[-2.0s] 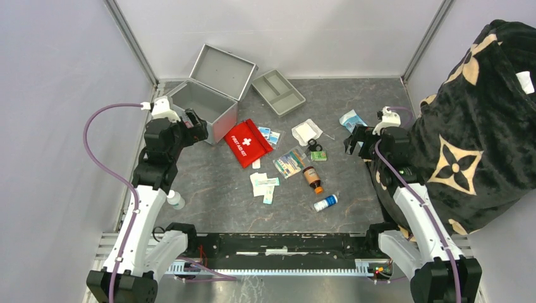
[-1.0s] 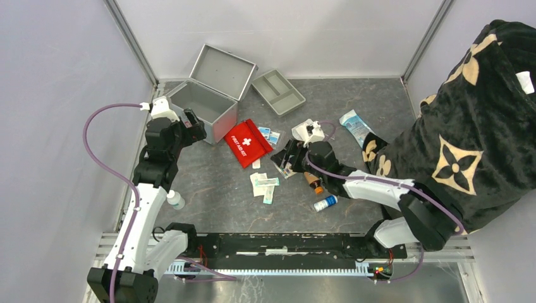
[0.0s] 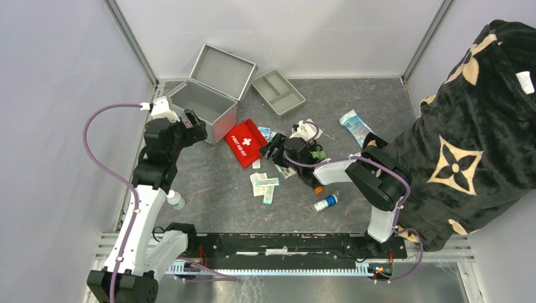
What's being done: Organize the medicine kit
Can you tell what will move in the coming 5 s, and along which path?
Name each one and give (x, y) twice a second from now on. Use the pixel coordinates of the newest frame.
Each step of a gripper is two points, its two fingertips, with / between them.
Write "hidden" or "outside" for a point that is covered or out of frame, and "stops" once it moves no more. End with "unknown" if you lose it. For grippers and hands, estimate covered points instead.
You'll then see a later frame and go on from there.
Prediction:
red first aid pouch: (247, 142) (247, 142) (247, 142) (249, 140) (263, 128) (286, 117) (272, 145) (267, 165) (270, 174) (265, 174) (263, 170)
robot's left gripper: (179, 129)/(203, 122) (180, 129)/(203, 122) (180, 129)/(203, 122) (180, 129)/(203, 122) (181, 129)/(204, 122) (197, 120)/(219, 118) (220, 113)/(236, 122) (254, 146)/(261, 166) (260, 158)/(265, 176) (264, 167)/(264, 167) (263, 161)/(263, 161)
robot's right gripper: (260, 149)/(272, 154) (256, 150)/(266, 155) (258, 151)/(263, 154) (263, 146)/(263, 146) (273, 135)/(273, 135) (298, 130)/(298, 130) (295, 146)/(295, 146) (283, 159)/(283, 159) (284, 163)/(284, 163) (284, 164)/(284, 164) (296, 161)/(303, 140)

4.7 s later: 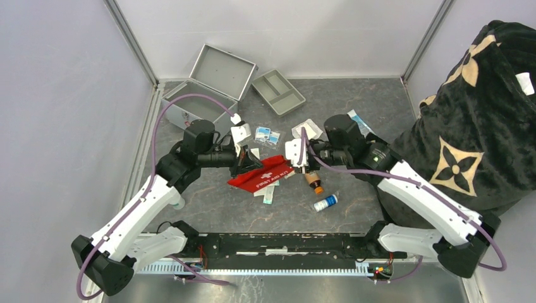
red first aid pouch: (262, 173) (261, 160) (256, 138) (246, 129) (242, 132) (245, 133) (247, 135) (253, 139) (277, 125) (283, 118) (280, 121)
robot's left gripper: (264, 165)/(264, 165) (264, 157)/(264, 157) (252, 128)/(252, 128) (241, 120)/(241, 120) (237, 123)/(237, 123) (242, 126)/(242, 126) (244, 127)/(244, 127) (245, 131)/(255, 134) (231, 126)/(252, 134) (239, 132)/(256, 153) (255, 135)/(265, 156)
robot's right gripper: (286, 164)/(285, 153) (298, 153)/(311, 132) (292, 150)/(307, 132) (258, 136)/(272, 126) (251, 122)/(264, 122) (244, 126)/(258, 125) (248, 129)/(256, 129) (255, 130)/(255, 130) (281, 118)/(281, 118) (289, 111)/(289, 111) (284, 113)/(284, 113)

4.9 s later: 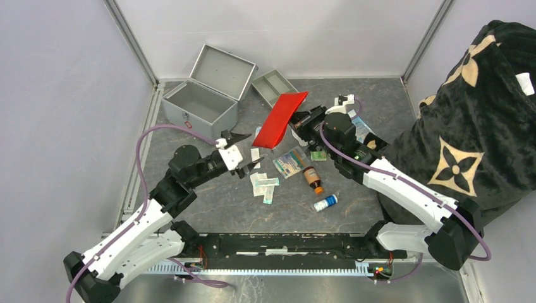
red first aid pouch: (280, 121) (281, 122) (281, 122) (287, 121) (290, 125) (281, 131) (262, 134) (248, 135) (233, 136) (221, 138) (219, 139)
robot's left gripper: (253, 134)/(264, 156) (265, 137)/(272, 152) (264, 138)/(270, 149) (267, 143)/(267, 144) (262, 130)/(262, 130) (258, 133)/(258, 133) (245, 142)/(245, 142) (215, 146)/(215, 146) (215, 150)/(215, 150) (213, 154)/(213, 154) (212, 155)/(212, 155)
robot's right gripper: (285, 113)/(285, 113) (284, 116)/(284, 116) (283, 116)/(283, 116) (284, 118)/(284, 118) (294, 124)/(299, 129) (311, 131)/(324, 133) (308, 144)/(325, 139) (294, 158)/(310, 152) (276, 182)/(288, 182) (275, 184)/(286, 189) (268, 195)/(278, 198)

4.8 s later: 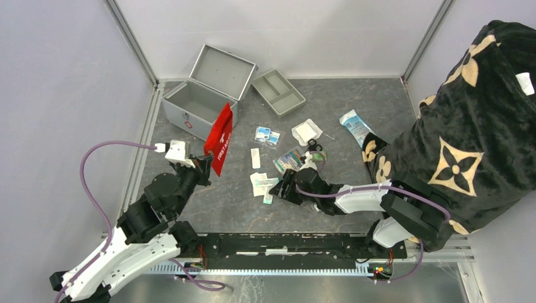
red first aid pouch: (219, 139) (219, 139) (219, 139) (220, 139) (237, 145) (263, 155) (264, 158) (264, 161) (267, 165) stops
white bandage strip with teal end: (269, 193) (269, 193) (269, 193) (273, 187) (285, 170) (299, 150) (290, 152) (282, 155) (280, 159) hidden hidden
pale teal bandage strip: (267, 182) (267, 182) (267, 181) (269, 178) (272, 173) (274, 171) (274, 171) (274, 171) (274, 171) hidden hidden
robot's left gripper: (212, 154)/(212, 154) (212, 155)/(212, 155) (212, 155)/(212, 155) (212, 155)/(212, 155) (225, 157)/(225, 157) (246, 165)/(246, 165) (245, 166)/(245, 166) (246, 169)/(246, 169) (250, 174)/(250, 174) stops
robot's right gripper: (270, 192)/(280, 195) (267, 197)/(275, 201) (268, 197)/(271, 200) (275, 195)/(275, 195) (284, 182)/(284, 182) (303, 154)/(303, 154) (294, 146)/(294, 146) (292, 152)/(292, 152) (286, 152)/(286, 152) (280, 159)/(280, 159) (279, 160)/(279, 155)

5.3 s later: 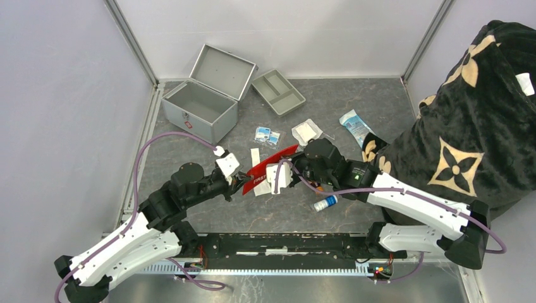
red first aid pouch: (270, 168) (268, 171) (264, 176) (262, 175) (260, 175) (260, 175) (259, 168) (246, 154) (237, 147) (241, 149) (243, 150)
robot's left gripper: (252, 177)/(252, 177) (252, 178)/(252, 178) (250, 179)/(250, 179) (250, 180)/(250, 180) (250, 181)/(250, 181) (249, 180)/(249, 180) (246, 175)/(246, 175) (228, 162)/(228, 162) (223, 160)/(223, 160) (226, 162)/(226, 162) (228, 163)/(228, 163)
robot's right gripper: (280, 159)/(280, 158) (275, 166)/(275, 166) (273, 178)/(272, 174) (273, 189)/(268, 170) (274, 194)/(267, 167) (275, 189)/(270, 165) (282, 183)/(285, 159) (288, 165)/(309, 151) (282, 175)/(291, 173) (276, 178)/(284, 180) (275, 174)/(281, 177)

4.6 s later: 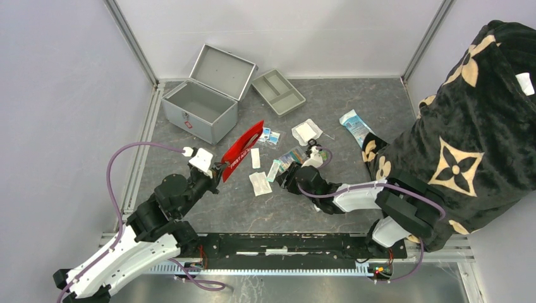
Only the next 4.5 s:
red first aid pouch: (242, 150) (244, 151) (244, 151) (245, 151) (249, 154) (254, 156) (255, 159) stops
pale teal bandage strip: (274, 171) (274, 171) (274, 170) (281, 156) (283, 146) (274, 153) (270, 153) (271, 152) (274, 151) (277, 150)
robot's left gripper: (227, 162)/(227, 162) (228, 163)/(228, 163) (228, 163)/(228, 163) (228, 163)/(228, 163) (232, 165)/(232, 165) (236, 167)/(236, 167) (240, 170)/(240, 170) stops
robot's right gripper: (277, 177)/(284, 180) (273, 173)/(279, 176) (273, 172)/(275, 173) (279, 165)/(279, 165) (294, 147)/(294, 147) (279, 154)/(279, 154) (276, 151)/(276, 151) (274, 153)/(274, 153) (281, 150)/(281, 150) (285, 148)/(285, 148)

